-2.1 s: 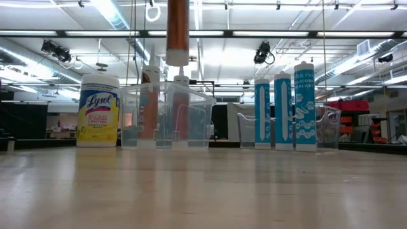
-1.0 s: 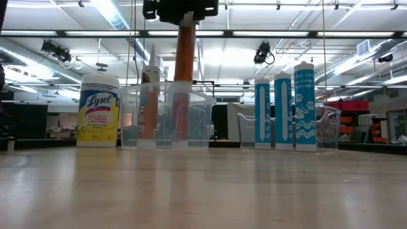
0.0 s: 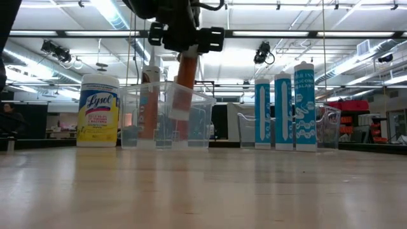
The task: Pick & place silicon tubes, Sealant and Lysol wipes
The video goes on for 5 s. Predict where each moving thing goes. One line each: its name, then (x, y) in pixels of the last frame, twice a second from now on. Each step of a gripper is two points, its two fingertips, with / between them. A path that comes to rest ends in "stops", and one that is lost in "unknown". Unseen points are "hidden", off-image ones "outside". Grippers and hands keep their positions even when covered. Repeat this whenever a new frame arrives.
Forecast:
orange sealant tube with white nozzle: (186, 78) (188, 90) (187, 91) (182, 96) (180, 99) (179, 101) (179, 103) (180, 105) (179, 104) (177, 104) (172, 104)
robot's left gripper: (185, 50)/(201, 51) (186, 61)/(202, 62) (184, 63)/(200, 64) (180, 69)/(195, 70) (179, 71)/(194, 73) (177, 74)/(192, 76) (177, 76)/(194, 77) (178, 76)/(195, 77) (177, 75)/(197, 76) (174, 71)/(197, 73) (170, 61)/(194, 64)

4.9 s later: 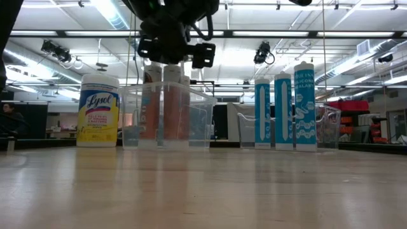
robot's left gripper: (171, 64)/(194, 67) (169, 55)/(192, 58) (169, 44)/(192, 47) (198, 9)/(208, 3) outside outside outside outside outside outside outside
robot's right gripper: outside outside outside outside outside outside outside (278, 1)/(278, 2) (277, 23)/(277, 24) (269, 19)/(269, 19) (269, 17)/(269, 17)

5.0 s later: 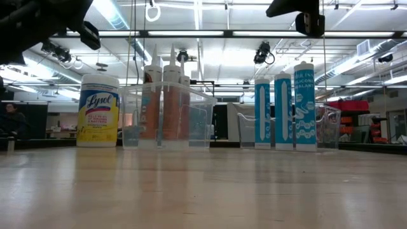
robot's left gripper: outside outside outside (90, 13)/(90, 13) (100, 46)/(100, 46) (102, 56)/(102, 56) (102, 54)/(102, 54) (102, 50)/(102, 50) stops
robot's right gripper: (269, 17)/(269, 17) (267, 13)/(267, 13) (267, 13)/(267, 13) (267, 13)/(267, 13) (270, 17)/(271, 18) outside outside/(257, 0) (284, 6)/(284, 8) (316, 3)/(315, 5) outside (333, 9)/(332, 10)

